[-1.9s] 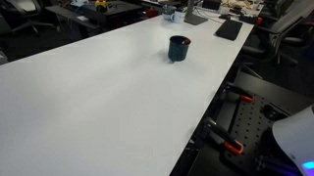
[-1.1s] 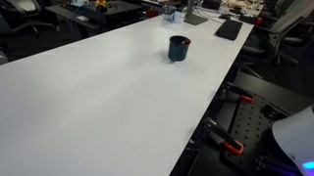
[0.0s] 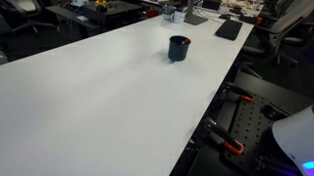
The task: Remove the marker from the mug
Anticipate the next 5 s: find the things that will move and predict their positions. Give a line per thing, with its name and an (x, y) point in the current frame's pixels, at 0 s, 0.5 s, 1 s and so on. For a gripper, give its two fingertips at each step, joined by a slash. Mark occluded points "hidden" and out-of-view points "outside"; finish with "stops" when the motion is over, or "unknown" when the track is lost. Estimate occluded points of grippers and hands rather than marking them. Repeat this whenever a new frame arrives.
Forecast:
gripper: outside outside outside outside outside/(195, 8) outside/(195, 7) (205, 6)/(190, 18) (198, 12)/(182, 22) (197, 11)/(181, 21) (194, 22)/(179, 32) (191, 27)/(177, 38)

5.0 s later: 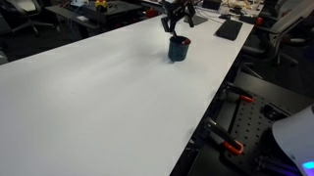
gripper: (191, 27)/(177, 38) (192, 30)/(178, 40) (193, 32)/(179, 42) (192, 34)/(181, 43) (189, 38)/(185, 41) (187, 39)/(187, 39) (190, 39)/(185, 43) (193, 36)/(181, 45) (192, 38)/(183, 45) (190, 42)/(186, 45) (190, 42)/(187, 44)

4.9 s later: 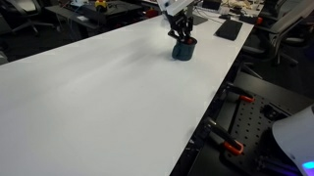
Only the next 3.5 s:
red-capped marker: (186, 48) (186, 48) (184, 37) (182, 18) (175, 20) (169, 24) (173, 35) (180, 44)
gripper: (190, 42)/(187, 44) (190, 42)/(187, 44) (187, 32)/(184, 34) (184, 13)/(180, 15) (180, 5)/(176, 6) (169, 17)/(166, 19) (173, 30)/(170, 33) (181, 39)/(179, 42)

